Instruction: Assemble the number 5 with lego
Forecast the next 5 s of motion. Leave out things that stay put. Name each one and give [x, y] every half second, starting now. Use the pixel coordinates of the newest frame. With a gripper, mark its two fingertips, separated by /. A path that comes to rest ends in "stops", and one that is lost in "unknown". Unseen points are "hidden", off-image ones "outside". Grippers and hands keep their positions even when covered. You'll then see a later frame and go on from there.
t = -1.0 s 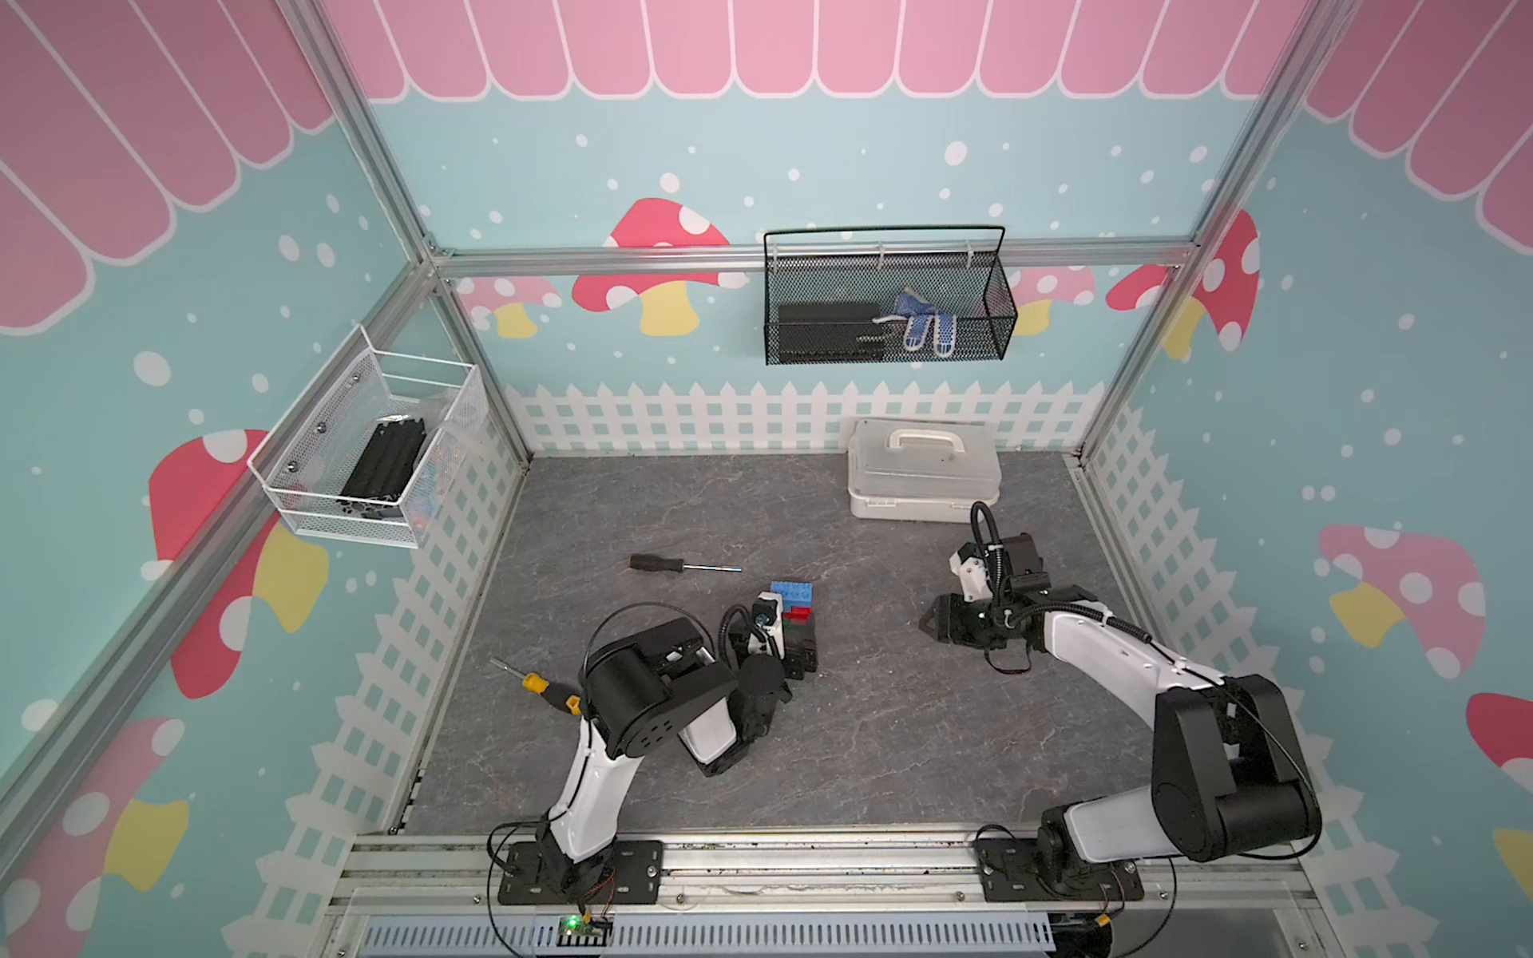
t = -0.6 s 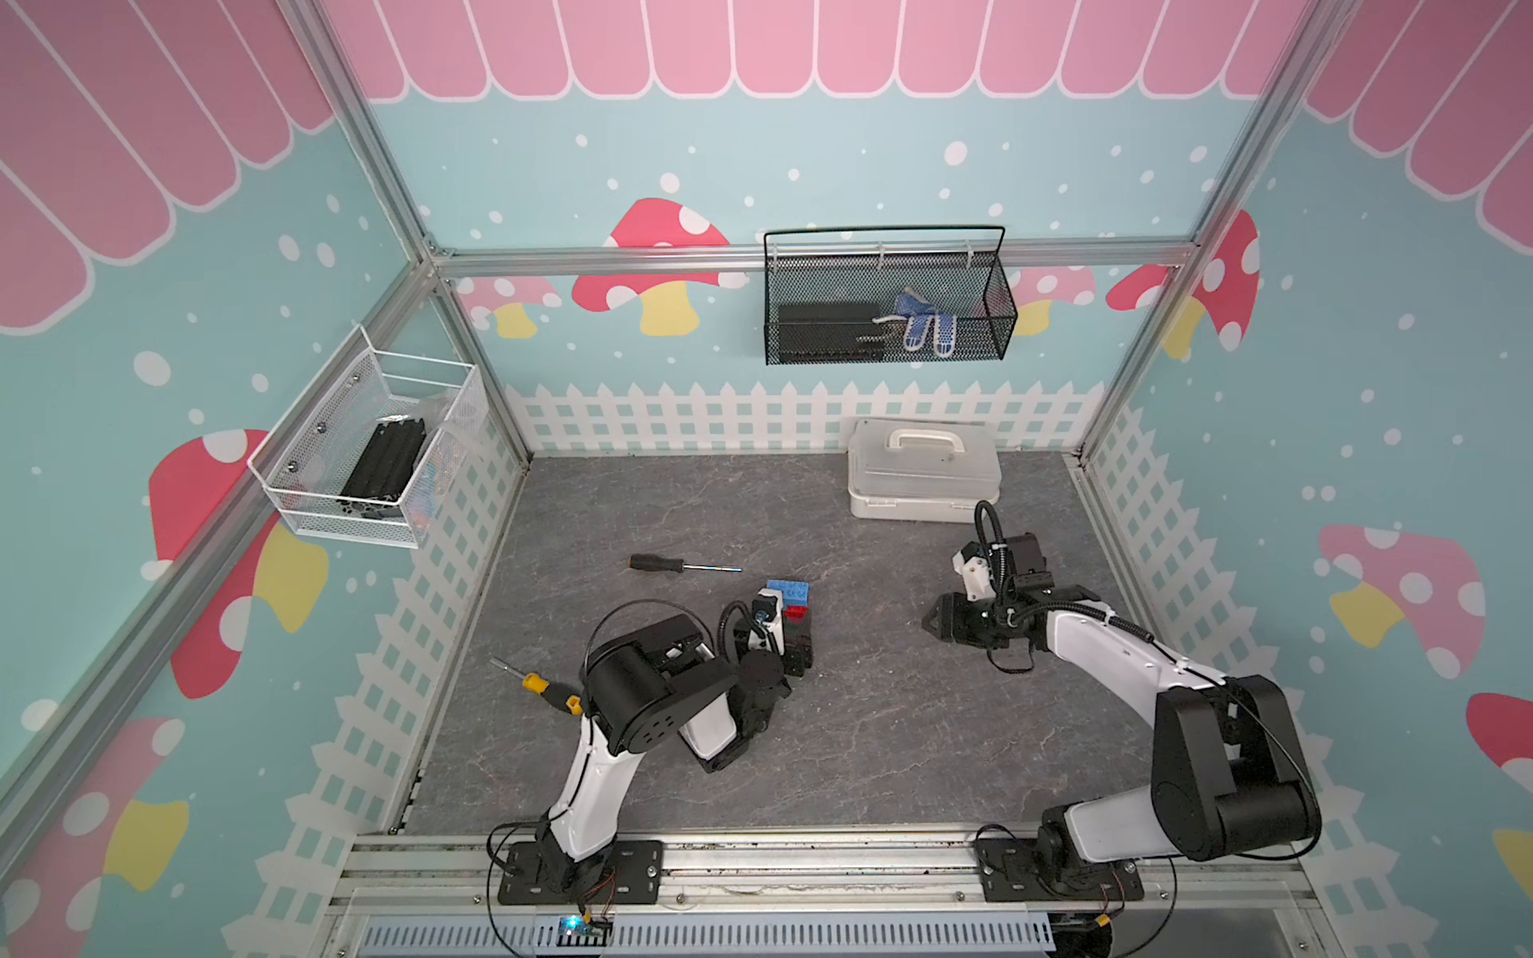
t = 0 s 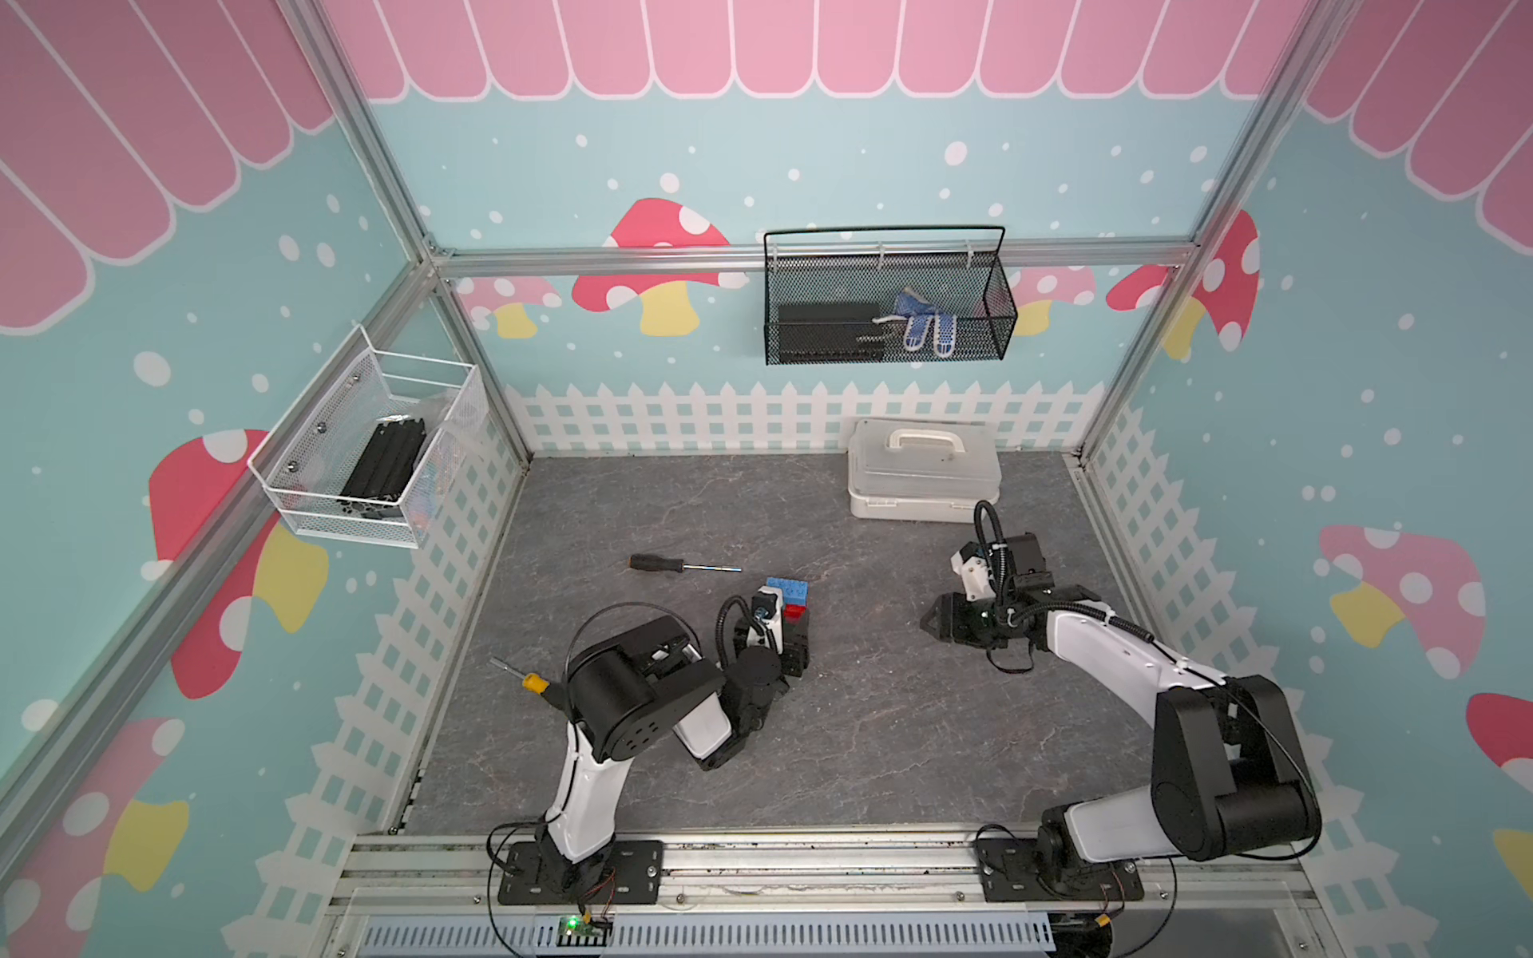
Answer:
blue, red, pink and green lego assembly: [783, 618] [790, 604] [792, 609] [773, 648] [756, 687] [750, 702] stops
robot's left gripper: [770, 607]/[806, 613] [775, 596]/[812, 605] [788, 595]/[824, 609] [758, 649]/[793, 660] [740, 683]/[777, 688] [734, 700]/[770, 702] [735, 700]/[771, 701] [735, 699]/[772, 701] [726, 703]/[778, 706] [726, 691]/[785, 694] [672, 627]/[732, 623]

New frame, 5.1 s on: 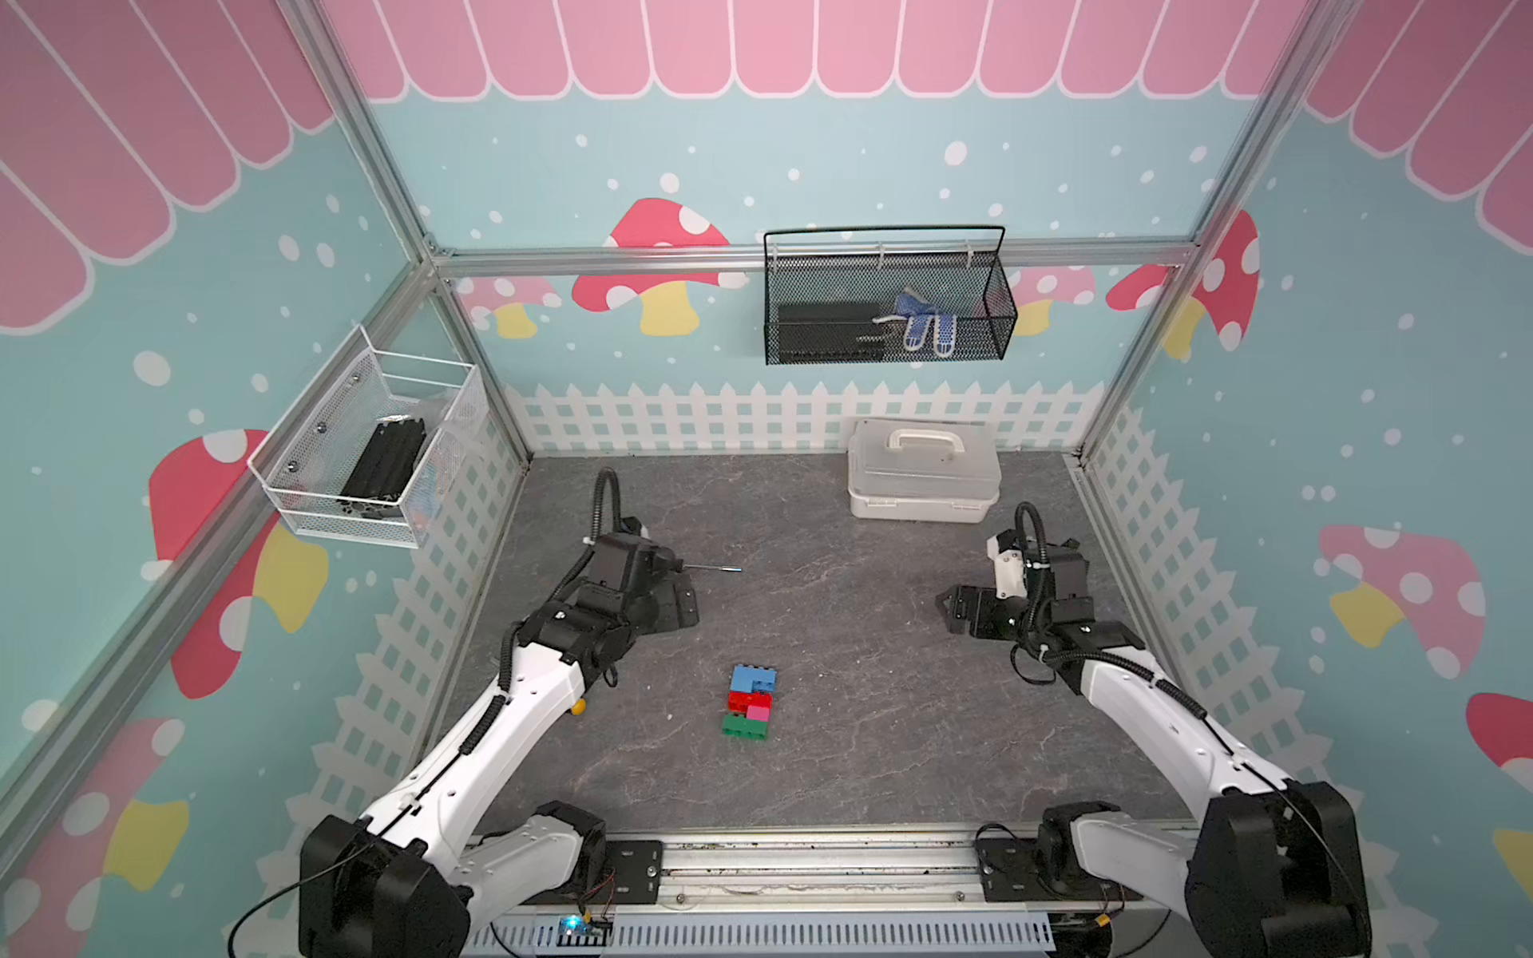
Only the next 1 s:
robot's left gripper: [630, 601]/[691, 593] [580, 608]/[640, 596] [587, 583]/[644, 577]
robot's right gripper: [939, 600]/[990, 605] [1001, 608]/[1064, 613] [998, 582]/[1060, 586]

